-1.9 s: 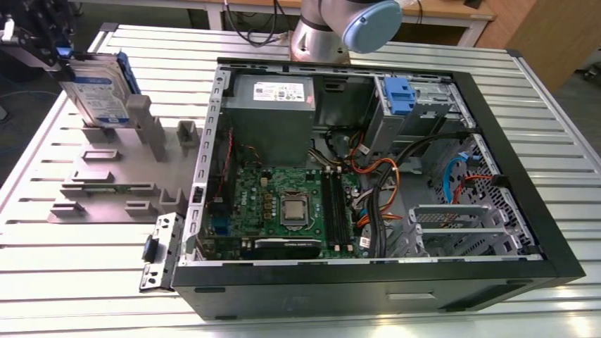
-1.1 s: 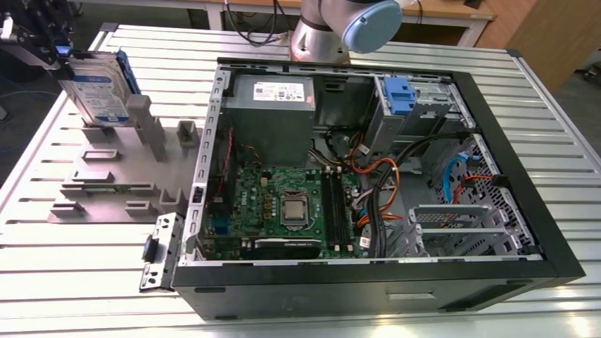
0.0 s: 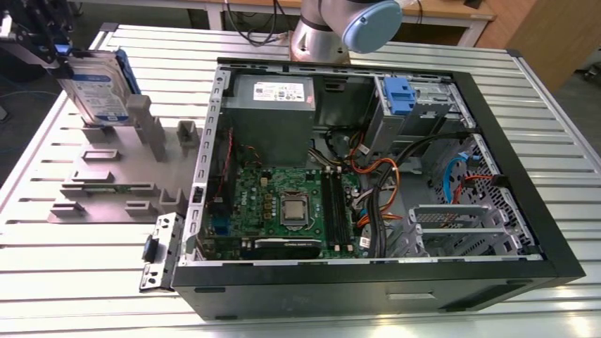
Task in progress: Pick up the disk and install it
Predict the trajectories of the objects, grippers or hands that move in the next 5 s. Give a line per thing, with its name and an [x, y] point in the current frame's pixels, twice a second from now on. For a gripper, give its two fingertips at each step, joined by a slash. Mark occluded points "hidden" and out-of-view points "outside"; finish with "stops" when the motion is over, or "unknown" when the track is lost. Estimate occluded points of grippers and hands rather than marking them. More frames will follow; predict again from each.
hard disk in blue caddy: [101, 89] [101, 89] [101, 88] [100, 87] [100, 87] [100, 86] [100, 85] [100, 84] [98, 80] stops
gripper: [72, 65]/[65, 76] [72, 64]/[65, 75] [71, 64]/[64, 75] [71, 63]/[64, 74] [71, 63]/[64, 74] [71, 63]/[64, 74] [69, 60]/[62, 71] [69, 59]/[61, 70] [68, 58]/[61, 69] [65, 52]/[57, 63] [64, 51]/[57, 63]

